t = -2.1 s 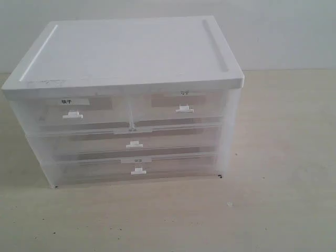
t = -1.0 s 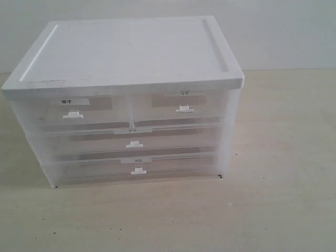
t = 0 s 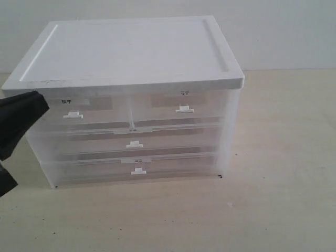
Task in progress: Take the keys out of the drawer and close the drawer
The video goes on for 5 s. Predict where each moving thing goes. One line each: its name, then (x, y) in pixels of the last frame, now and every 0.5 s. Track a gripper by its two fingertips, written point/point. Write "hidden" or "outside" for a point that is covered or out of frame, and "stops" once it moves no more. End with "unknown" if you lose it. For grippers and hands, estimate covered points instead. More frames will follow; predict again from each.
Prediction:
small clear plastic drawer: (178, 92) (178, 92) (178, 92) (178, 92) (178, 91) (177, 89) (178, 88) (179, 94) (181, 110) stops
robot's left gripper: (44, 99)/(45, 100) (59, 109)/(61, 110) (58, 112)/(59, 113) (59, 114)/(60, 115) (70, 123)/(71, 124) (72, 122)/(73, 123) (71, 121)/(72, 122) (74, 125)/(75, 125) (77, 125)/(78, 126) stops
robot's right gripper: outside (209, 82)/(221, 61) (172, 145)/(174, 120) (183, 125)/(187, 102) (185, 126)/(189, 103) (181, 125)/(185, 103) (190, 107)/(190, 105) (190, 114)/(190, 113) (186, 135)/(186, 134) (183, 150)/(183, 149) (129, 71)/(150, 35)

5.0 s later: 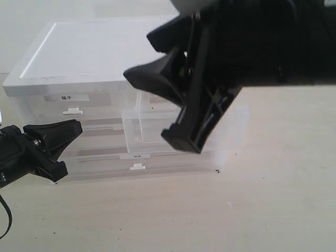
translucent white plastic drawer cabinet: (124, 92) (124, 92) (124, 92) (126, 93) (132, 96) (139, 99) stops
small clear plastic drawer: (181, 110) (181, 110) (181, 110) (182, 112) (189, 121) (195, 131) (189, 141) (183, 151) (183, 151) (183, 151) (184, 162)
robot's left gripper: (78, 125)/(80, 126) (80, 128)/(82, 129) (81, 129)/(82, 130) (81, 129)/(82, 130) (83, 131)/(84, 131) (85, 129)/(86, 130) stops
robot's right gripper: (129, 71)/(150, 35) (176, 110)/(183, 78) (177, 124)/(180, 93) (178, 125)/(179, 115) (186, 127)/(186, 125) (181, 152)/(181, 150) (170, 175)/(169, 164) (162, 196)/(160, 150) (155, 118)/(155, 116) (162, 162)/(162, 160) (156, 164)/(156, 163)

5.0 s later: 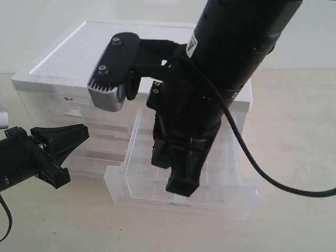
translucent white plastic drawer cabinet: (138, 100) (138, 100) (143, 95) (143, 95) (143, 95) (143, 95) (143, 95) (146, 92) stops
small clear plastic drawer: (184, 162) (184, 162) (201, 145) (202, 152) (203, 162) (204, 163) (204, 163) (212, 154) (210, 154) stops
robot's right gripper: (156, 164)/(156, 163) (172, 160)/(190, 129) (188, 140)/(199, 127) (168, 157)/(168, 156) (151, 188)/(151, 187) (187, 145)/(206, 114) (186, 137)/(210, 111) (196, 131)/(215, 111) (193, 134)/(193, 134) (196, 129)/(217, 106) (193, 135)/(218, 108)

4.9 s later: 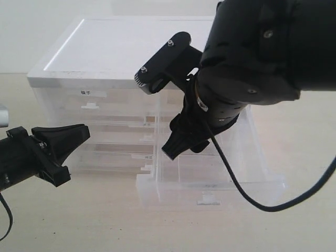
translucent white plastic drawer cabinet: (146, 92) (148, 89) (148, 89) (149, 88) stops
small clear plastic drawer: (208, 154) (213, 145) (214, 144) (218, 140) (220, 138) (222, 136) stops
bunch of keys with blue fob: hidden hidden (214, 108) (214, 104) (215, 103) (216, 102) stops
robot's right gripper: (190, 136)/(216, 109) (195, 127)/(220, 100) (181, 117)/(209, 92) (194, 114)/(222, 92) (198, 117)/(225, 96) (210, 112)/(211, 112) (197, 99)/(197, 99) (206, 90)/(206, 90) (220, 114)/(220, 113) (214, 77)/(214, 77) (210, 88)/(210, 88)

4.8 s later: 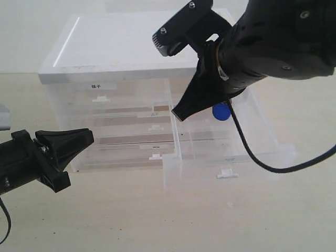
small clear plastic drawer: (223, 134) (224, 134) (225, 133) (226, 132) (226, 132) (226, 132) (227, 131) (230, 131) (233, 130) stops
bunch of keys with blue fob: (217, 101) (217, 101) (222, 104) (228, 108) (228, 109) (227, 109) (228, 110) (229, 111) (231, 111) (230, 99) (223, 93)
robot's right gripper: (208, 87)/(208, 87) (211, 89)/(211, 89) (218, 106)/(218, 106) (217, 88)/(217, 88) (217, 122)/(217, 122) (220, 106)/(220, 105) (204, 115)/(235, 94) (199, 113)/(228, 101) (208, 109)/(218, 103) (220, 82)/(231, 76) (229, 44)/(242, 37)

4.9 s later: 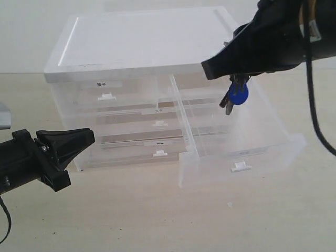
small clear plastic drawer: (234, 130) (234, 130) (234, 130) (234, 130) (234, 130) (234, 130) (234, 130) (231, 126) (223, 113) (215, 100) (214, 96)
bunch of keys with blue fob: (236, 88) (188, 108) (141, 128) (145, 146) (150, 188) (150, 191) (150, 191) hidden (150, 191) stops
robot's left gripper: (92, 134)/(93, 135) (91, 130)/(92, 131) (63, 118)/(64, 119) (62, 118)/(64, 119) (62, 118)/(64, 119) (112, 155)/(113, 158) (193, 225)/(193, 230) (217, 179)/(217, 182) (202, 130)/(203, 133) (197, 94)/(198, 96) (190, 97)/(192, 99)
robot's right gripper: (233, 53)/(246, 47) (173, 35)/(187, 28) (122, 105)/(133, 97) (130, 131)/(138, 122) (124, 133)/(145, 111) (180, 21)/(182, 19) outside (237, 0)/(237, 0) stops

